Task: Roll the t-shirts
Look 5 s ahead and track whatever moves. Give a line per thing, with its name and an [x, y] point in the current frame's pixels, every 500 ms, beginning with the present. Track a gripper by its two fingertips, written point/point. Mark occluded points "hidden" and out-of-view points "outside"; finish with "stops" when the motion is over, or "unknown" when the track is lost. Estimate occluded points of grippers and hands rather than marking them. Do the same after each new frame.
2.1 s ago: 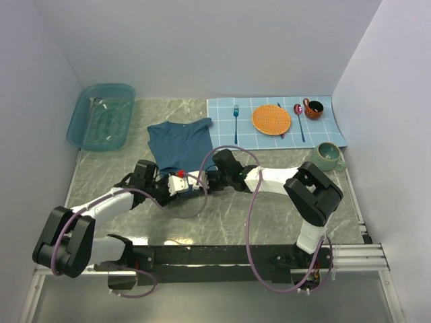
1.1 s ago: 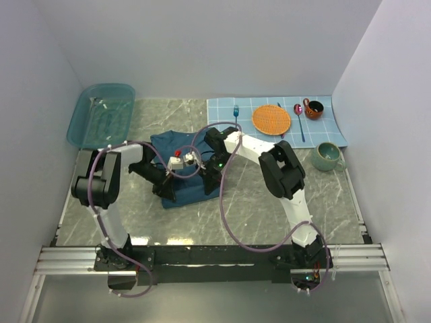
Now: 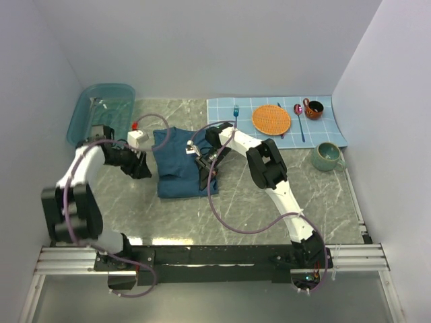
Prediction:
dark blue t-shirt: [185, 163] [184, 161] [184, 160] [187, 162] [193, 167] [193, 168] [189, 168] [188, 163] [192, 167] stops
robot's left gripper: [145, 168]/[152, 175] [172, 182]/[174, 200] [173, 186]/[173, 197] [181, 186]/[181, 190] [185, 192]/[185, 195] [185, 194]/[184, 196] [179, 188]/[179, 196] [175, 182]/[179, 197] [177, 193]/[177, 193] [172, 195]/[173, 196] [154, 169]/[160, 176]
robot's right gripper: [201, 190]/[201, 190] [199, 189]/[199, 189] [199, 189]/[200, 189] [211, 178]/[214, 173] [217, 186]/[218, 172] [213, 197]/[210, 181] [208, 190]/[207, 189] [205, 182]/[205, 179] [207, 187]/[207, 184] [203, 191]/[203, 190] [200, 189]/[201, 190]

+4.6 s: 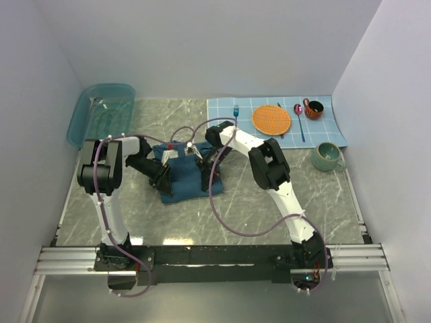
dark blue t-shirt: [189, 172] [190, 169] [191, 168] [191, 168] [196, 170] [198, 172] [196, 174] [194, 173] [195, 178] stops
robot's left gripper: [171, 194]/[173, 195] [160, 169]/[165, 181] [170, 181]/[171, 200] [174, 185]/[174, 192] [181, 191]/[181, 194] [181, 194]/[181, 197] [180, 193]/[180, 196] [176, 183]/[177, 197] [179, 192]/[179, 194] [172, 179]/[174, 185] [180, 184]/[179, 201]
robot's right gripper: [203, 191]/[203, 190] [200, 189]/[201, 190] [200, 189]/[201, 190] [200, 189]/[201, 190] [222, 163]/[228, 156] [217, 193]/[217, 175] [213, 197]/[210, 180] [208, 188]/[208, 185] [210, 193]/[209, 189] stops

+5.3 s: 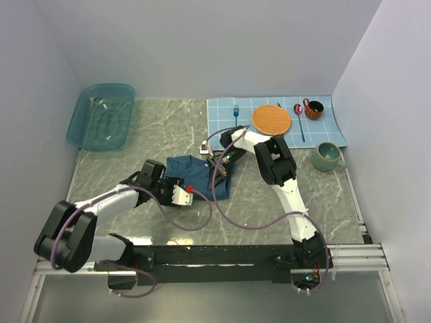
dark blue t-shirt: [199, 178] [204, 180] [205, 183] [203, 184] [202, 181] [208, 176] [217, 177] [223, 179] [220, 194] [218, 205] [218, 207]
robot's left gripper: [179, 185]/[177, 198] [184, 187]/[183, 190] [187, 190]/[186, 192] [187, 190]/[186, 192] [184, 186]/[183, 188] [177, 154]/[181, 165] [190, 169]/[189, 184] [203, 170]/[199, 183] [208, 175]/[206, 179] [201, 200]/[200, 203] [201, 203]/[201, 206]
robot's right gripper: [209, 191]/[209, 191] [218, 178]/[223, 171] [223, 195]/[227, 173] [215, 193]/[216, 172] [211, 189]/[210, 186] [216, 178]/[217, 177] [218, 182]/[219, 182] [222, 183]/[223, 184] [229, 171]/[234, 172] [246, 168]/[258, 152] [252, 211]/[254, 187]

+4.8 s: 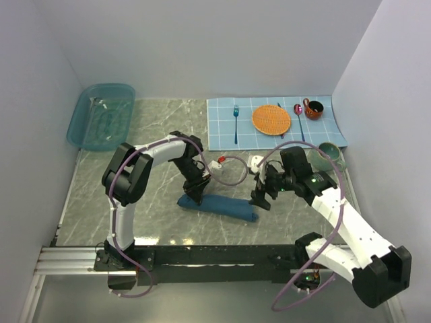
dark blue t-shirt: [218, 207] [218, 206] [218, 205] [218, 204] [220, 202] [222, 201] [223, 200] [223, 199] [224, 199] [226, 199] [220, 183]
robot's left gripper: [201, 203]/[201, 205] [201, 202]/[201, 205] [201, 201]/[201, 203] [200, 199]/[201, 202] [197, 168]/[200, 185] [217, 180]/[216, 197] [215, 179]/[213, 197] [219, 181]/[216, 201] [228, 189]/[223, 209] [227, 192]/[223, 205] [226, 199]/[223, 205]
robot's right gripper: [249, 202]/[254, 180] [242, 217]/[240, 195] [234, 217]/[231, 195] [230, 209]/[229, 201] [231, 206]/[232, 200] [234, 205]/[234, 201] [234, 204]/[235, 201] [234, 202]/[235, 200] [235, 202]/[236, 200] [236, 202]/[238, 200] [240, 191]/[246, 184]

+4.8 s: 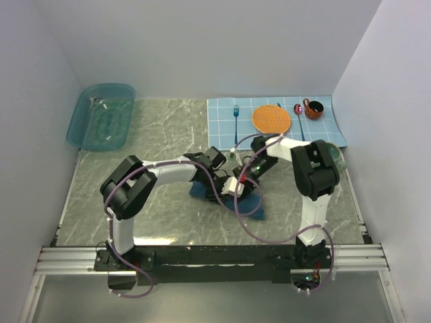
dark blue t-shirt: [228, 199] [203, 150] [135, 101] [112, 107] [116, 117] [120, 119] [125, 120] [126, 119] [125, 117] [125, 116] [121, 119]
teal plastic bin: [102, 116] [102, 116] [102, 116] [102, 116] [102, 116] [103, 116] [107, 119] [109, 123] [109, 120] [107, 117] [104, 116]
robot's left gripper: [226, 199]/[224, 205] [206, 157]/[206, 164] [128, 97]/[135, 99] [94, 105]/[101, 105] [104, 119]/[110, 120] [116, 117]/[122, 118] [116, 117]/[132, 120] [114, 101]/[134, 103] [159, 107]/[170, 108] [155, 131]/[161, 130] [146, 132]/[164, 132]
robot's right gripper: [236, 202]/[241, 197] [261, 152]/[270, 143] [260, 156]/[272, 151] [264, 161]/[278, 156] [270, 158]/[284, 153] [264, 161]/[279, 155] [263, 155]/[277, 148] [256, 150]/[269, 143] [254, 147]/[267, 141] stops

